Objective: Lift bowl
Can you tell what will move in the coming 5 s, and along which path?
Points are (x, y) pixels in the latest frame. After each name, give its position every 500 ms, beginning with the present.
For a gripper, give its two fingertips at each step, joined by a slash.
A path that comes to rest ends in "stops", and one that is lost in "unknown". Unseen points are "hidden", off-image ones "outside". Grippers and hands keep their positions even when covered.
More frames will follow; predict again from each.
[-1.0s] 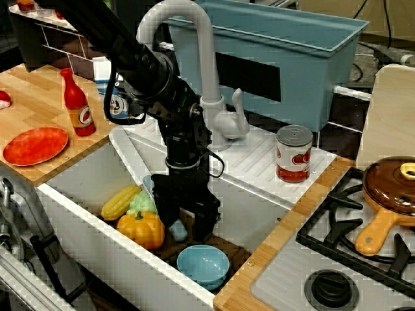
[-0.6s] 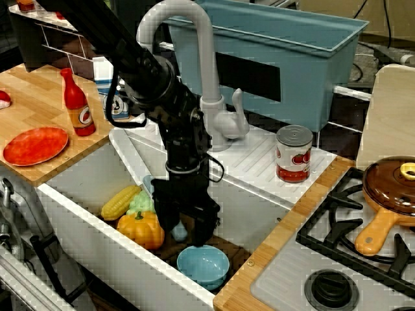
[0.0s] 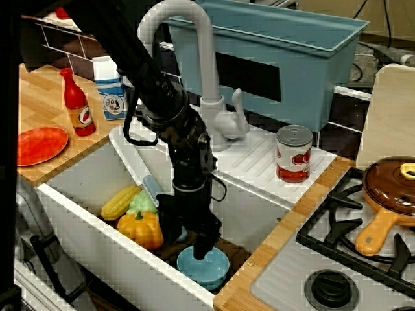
light blue bowl: (203, 267) (203, 267) (202, 266) (197, 269) (193, 272) (190, 268) (187, 259) (189, 244) (199, 211) (196, 184) (182, 164)
black robot gripper: (170, 243)/(198, 259) (162, 251)/(190, 267) (159, 260)/(186, 276) (163, 264)/(183, 275) (167, 267)/(179, 273) (164, 263)/(173, 268) (158, 255)/(165, 260) (159, 241)/(167, 245) (169, 209)/(177, 214) (164, 185)/(173, 190) (149, 166)/(159, 171)

